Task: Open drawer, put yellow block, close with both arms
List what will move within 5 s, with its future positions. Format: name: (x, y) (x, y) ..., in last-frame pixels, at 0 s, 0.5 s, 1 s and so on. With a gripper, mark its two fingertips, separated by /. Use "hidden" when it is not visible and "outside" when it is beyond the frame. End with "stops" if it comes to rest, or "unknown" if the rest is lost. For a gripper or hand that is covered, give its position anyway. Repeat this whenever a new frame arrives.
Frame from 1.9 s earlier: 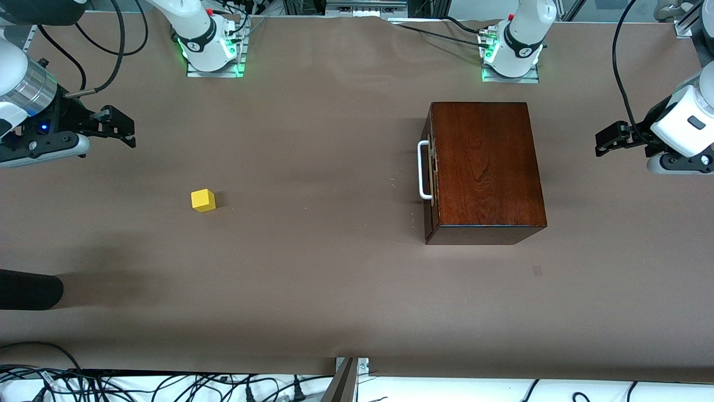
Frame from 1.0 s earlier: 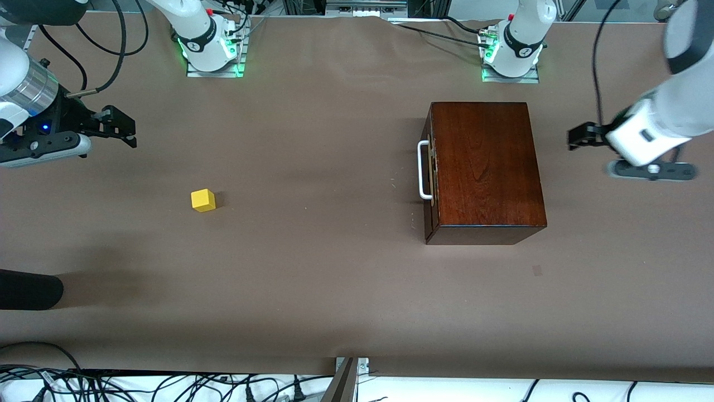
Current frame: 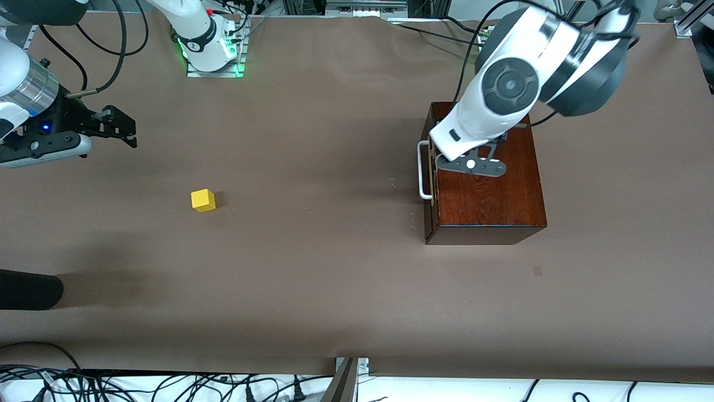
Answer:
wooden drawer with white handle: (475, 172) (475, 172) (475, 172) (475, 172) (474, 172) (469, 172) (454, 172) (439, 172) stops
robot's left gripper: (442, 135)/(480, 140) (417, 147)/(452, 152) (396, 159)/(429, 162) (389, 162)/(420, 165) (394, 169)/(424, 171) (384, 172)/(414, 174) (370, 173)/(400, 175) (349, 173)/(379, 176) (356, 170)/(388, 174) (400, 169)/(437, 176) (464, 175)/(507, 181)
robot's right gripper: (87, 153)/(133, 144) (87, 153)/(133, 144) (87, 153)/(133, 144) (87, 153)/(133, 144) (87, 153)/(133, 144) (87, 153)/(133, 144) (87, 154)/(132, 145) (86, 154)/(132, 145) (94, 162)/(138, 153) (118, 181)/(158, 172) (151, 206)/(186, 198)

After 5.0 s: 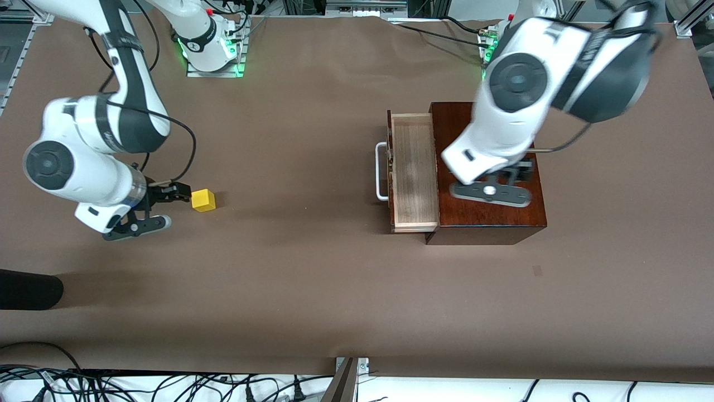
yellow block: (203, 200) (203, 200) (203, 200) (218, 203) (233, 206) (263, 200) (349, 161) (402, 138) (407, 146) (407, 150) (406, 154)
robot's left gripper: (465, 175)/(508, 181) (553, 171)/(600, 175) (584, 144)/(632, 148) (585, 143)/(633, 145) (585, 143)/(633, 145) (585, 142)/(632, 144) (607, 143)/(655, 142) stops
robot's right gripper: (151, 206)/(186, 198) (171, 207)/(202, 199) (183, 200)/(211, 194) (193, 201)/(209, 197) (192, 213)/(210, 206) (245, 204)/(263, 191) (345, 163)/(355, 146) (397, 144)/(401, 127) (404, 155)/(405, 140) (401, 162)/(401, 147) (401, 167)/(401, 146)

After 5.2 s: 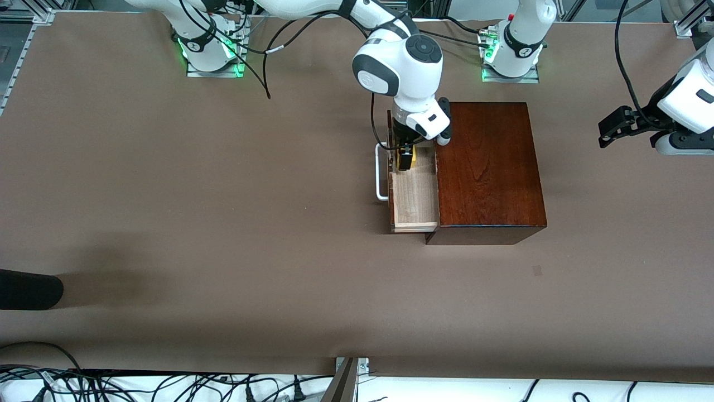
yellow block: (406, 155) (406, 155) (406, 155) (406, 155) (406, 155) (411, 155) (425, 155) hidden hidden hidden hidden
wooden drawer with white handle: (434, 172) (434, 172) (434, 172) (434, 172) (434, 172) (439, 172) (455, 172) (464, 172) (472, 172) stops
robot's left gripper: (602, 142)/(650, 142) (595, 143)/(643, 144) (496, 135)/(532, 156) (410, 133)/(428, 167) (349, 136)/(353, 168) (362, 149)/(362, 179) (389, 147)/(392, 178) (411, 153)/(417, 184) (411, 152)/(417, 183) (459, 148)/(485, 178) (545, 170)/(592, 185)
robot's right gripper: (403, 168)/(403, 143) (390, 166)/(398, 136) (246, 235)/(279, 202) (123, 198)/(165, 175) (112, 160)/(154, 146) (109, 160)/(152, 148) (102, 158)/(145, 146) stops

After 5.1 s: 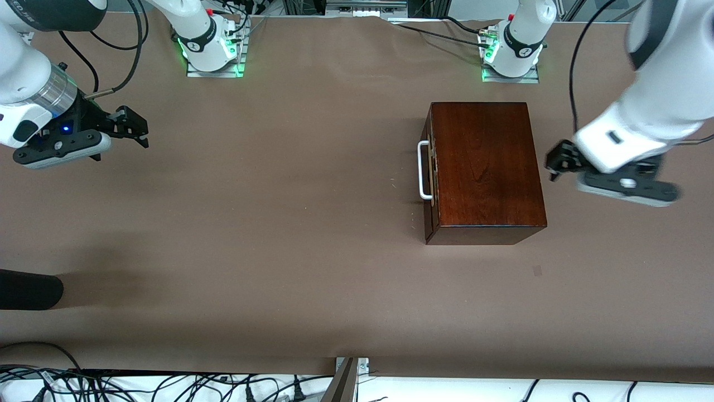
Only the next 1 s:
robot's left gripper: (553, 175)/(602, 186) (590, 151)/(637, 152) (584, 146)/(630, 147)

